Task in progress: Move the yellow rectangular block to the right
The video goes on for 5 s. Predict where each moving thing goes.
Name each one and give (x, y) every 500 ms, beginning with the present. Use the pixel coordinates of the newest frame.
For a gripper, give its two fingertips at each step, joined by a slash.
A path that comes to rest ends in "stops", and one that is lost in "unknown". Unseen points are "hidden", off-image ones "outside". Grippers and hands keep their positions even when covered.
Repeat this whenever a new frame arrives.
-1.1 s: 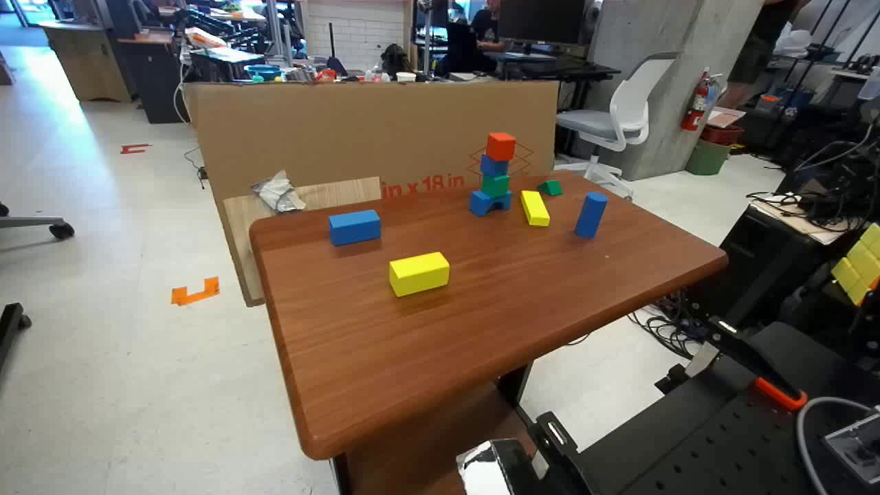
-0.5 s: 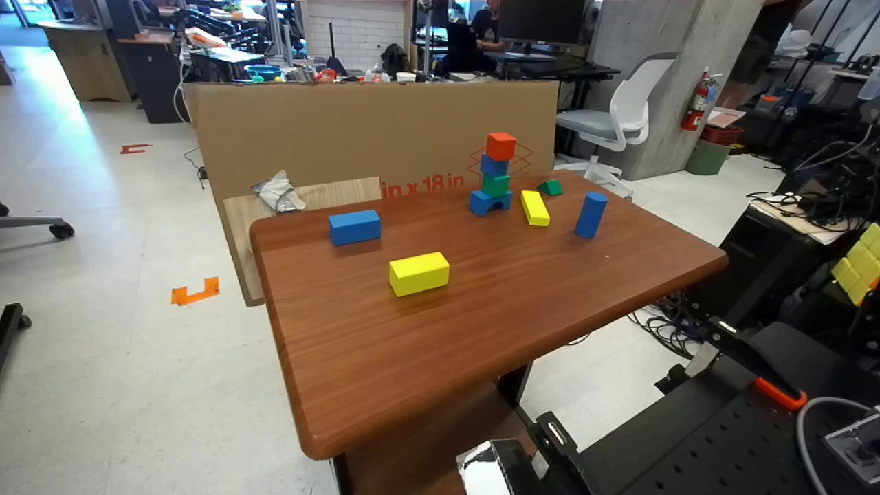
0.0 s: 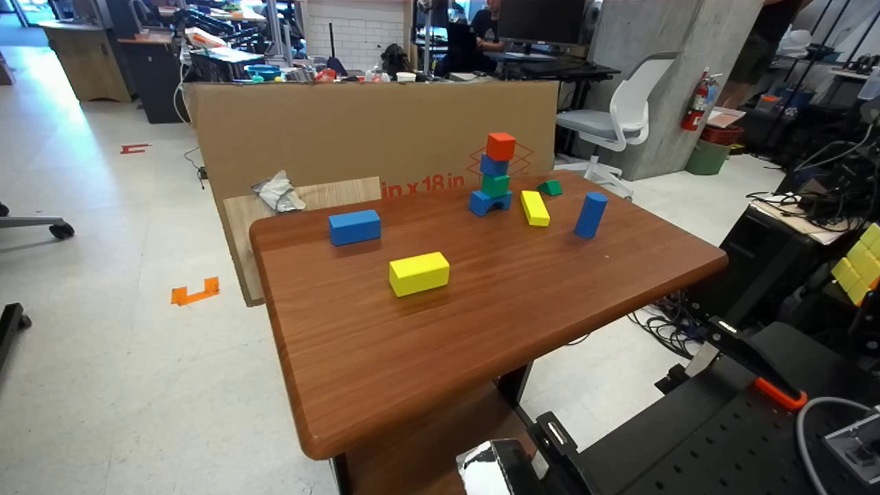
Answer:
gripper: outside outside outside (808, 82)/(738, 76) (695, 192)/(614, 207) (609, 272)/(527, 292) (535, 272)/(456, 287) (489, 277)/(413, 291) (461, 272)/(390, 284) (446, 273)/(376, 287) (439, 270)/(392, 282)

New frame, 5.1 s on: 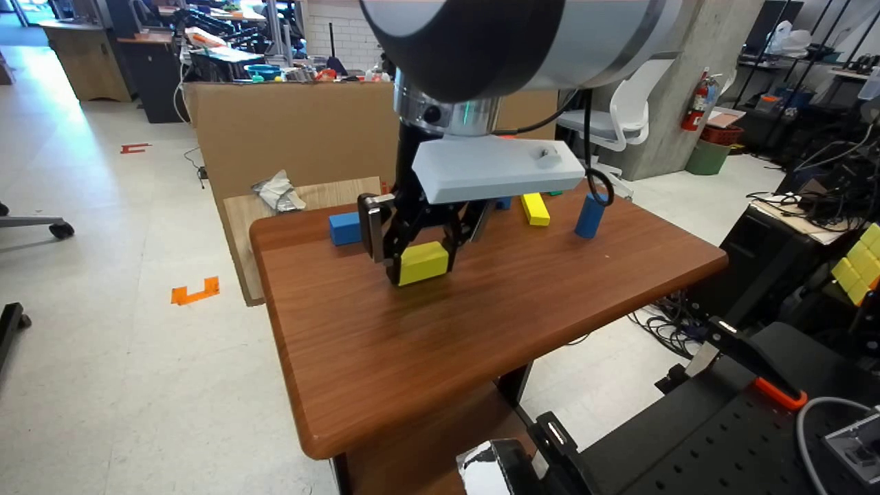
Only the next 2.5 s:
yellow rectangular block: (421, 263) (456, 239) (499, 246) (543, 255) (566, 253) (568, 254)
gripper: (441, 268)/(394, 279) (473, 236)/(434, 247) (511, 263)/(477, 275) (559, 256)/(529, 270) (581, 254)/(548, 269) (587, 236)/(537, 254)

